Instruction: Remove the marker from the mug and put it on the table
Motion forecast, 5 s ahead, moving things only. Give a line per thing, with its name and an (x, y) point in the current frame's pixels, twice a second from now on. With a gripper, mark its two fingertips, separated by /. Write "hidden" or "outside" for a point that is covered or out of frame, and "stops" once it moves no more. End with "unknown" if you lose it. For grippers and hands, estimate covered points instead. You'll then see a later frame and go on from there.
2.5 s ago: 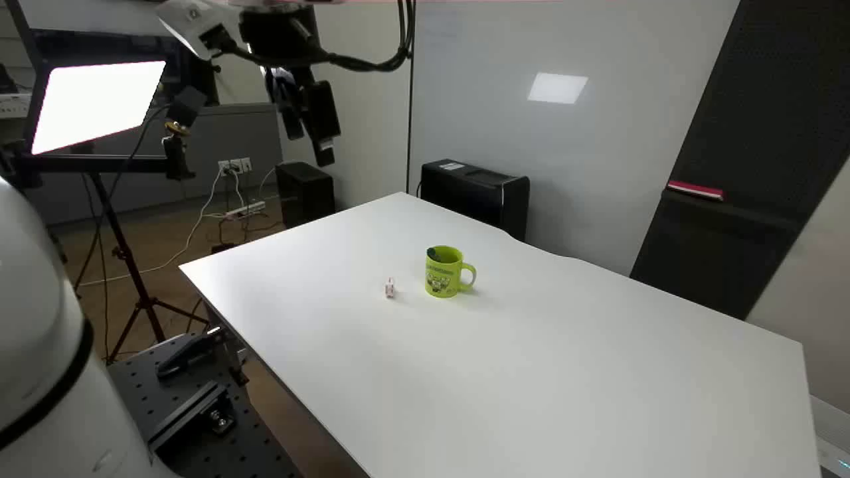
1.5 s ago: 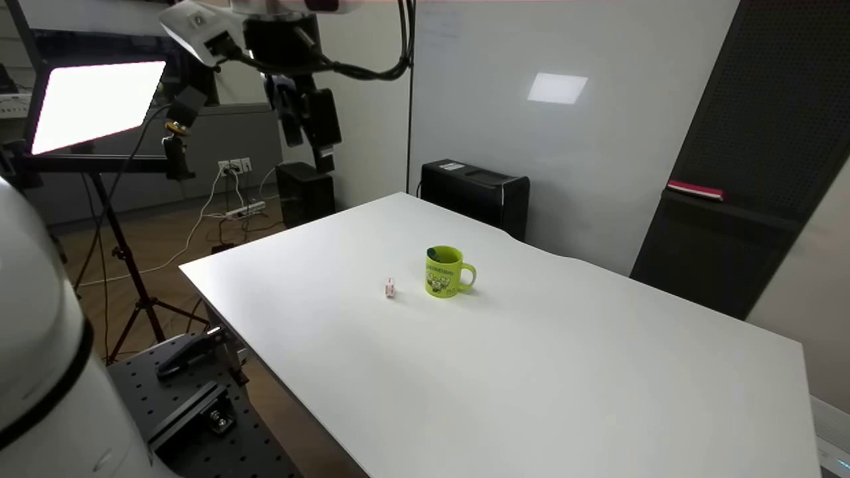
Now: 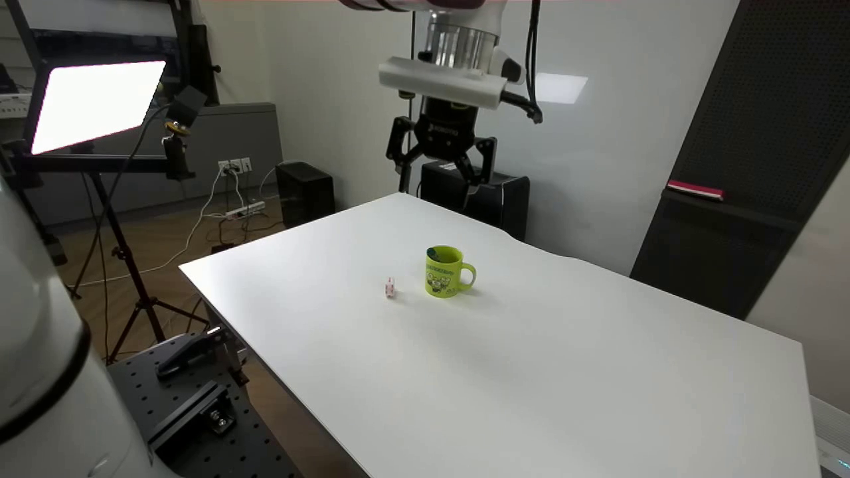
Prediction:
gripper: (461, 207)/(407, 192) (497, 198)/(444, 200) (488, 184)/(442, 187) (476, 186)/(433, 186) (462, 200)/(422, 198) (452, 210)/(414, 207) (452, 211)/(414, 207) (454, 212)/(416, 210) (459, 220)/(420, 220) (453, 230)/(415, 228) (455, 229)/(418, 227)

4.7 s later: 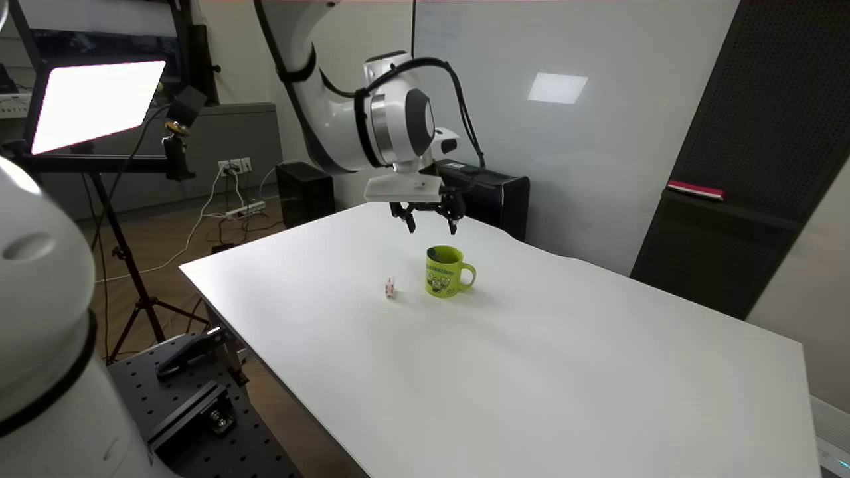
dark green marker: (441, 267) (441, 267) (441, 267) (441, 267) (441, 267) (447, 268) (452, 269) (457, 270) stops
lime green mug: (448, 271) (448, 271) (448, 271) (448, 271) (448, 271) (453, 272) (458, 273) (462, 274) stops
gripper: (452, 231)/(415, 229) (456, 230)/(419, 228) (453, 239)/(417, 237) (456, 241)/(421, 240) (456, 245)/(421, 244) (460, 250)/(425, 248) (453, 251)/(436, 250) (446, 249)/(444, 249) (457, 247)/(457, 247) (473, 241)/(472, 241) (479, 241)/(461, 240)

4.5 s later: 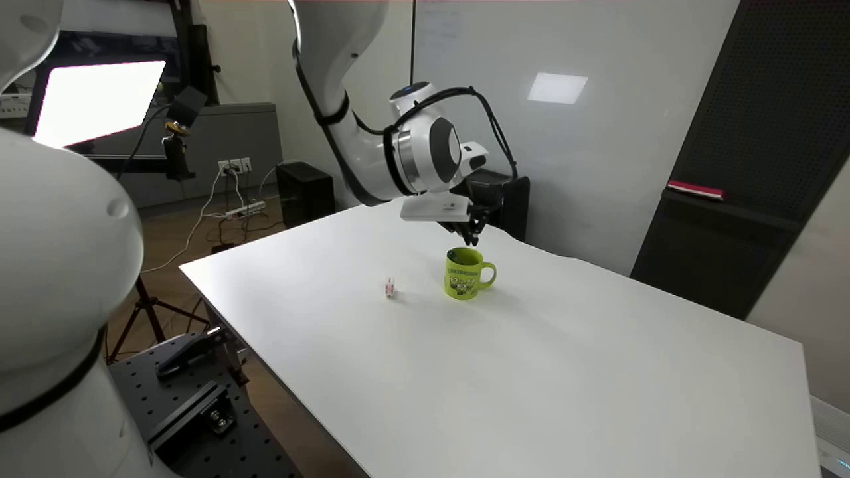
dark green marker: (460, 270) (460, 270) (460, 270) (460, 270) (460, 270) (460, 270) (467, 271) (474, 269) (487, 250) (501, 228) (497, 206)
lime green mug: (466, 274) (466, 274) (466, 274) (466, 274) (466, 274) (466, 274) (471, 275) (477, 275) (487, 276) stops
gripper: (473, 241)/(472, 241) (479, 241)/(460, 240) (478, 242)/(444, 240) (478, 249)/(444, 245) (478, 254)/(445, 249) (474, 258)/(449, 254) (464, 258)/(458, 257) (469, 255)/(463, 254) (485, 237)/(480, 236) (499, 213)/(493, 212) (500, 190)/(494, 190)

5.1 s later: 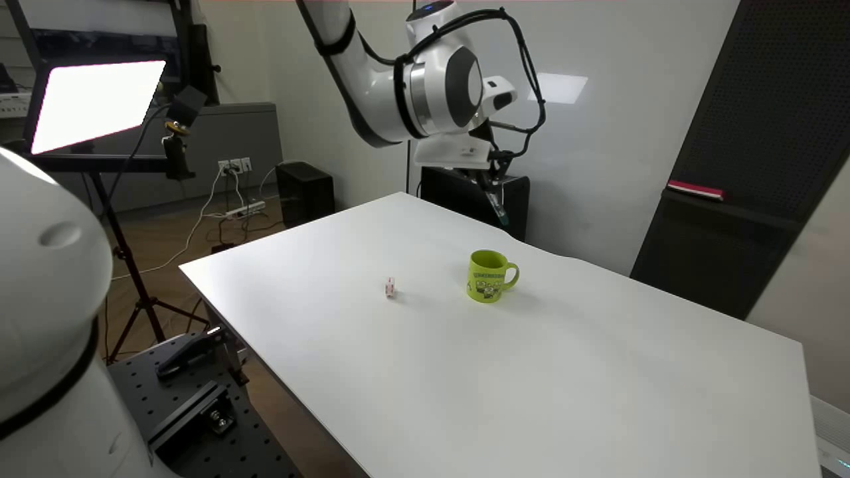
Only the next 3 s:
dark green marker: (495, 203) (447, 208) (431, 226) (426, 236) (414, 276) (409, 288) (408, 288)
gripper: (494, 189)/(488, 189) (444, 197)/(439, 197) (426, 217)/(420, 216) (424, 228)/(419, 228) (425, 245)/(412, 243) (435, 260)/(404, 253) (453, 267)/(420, 257)

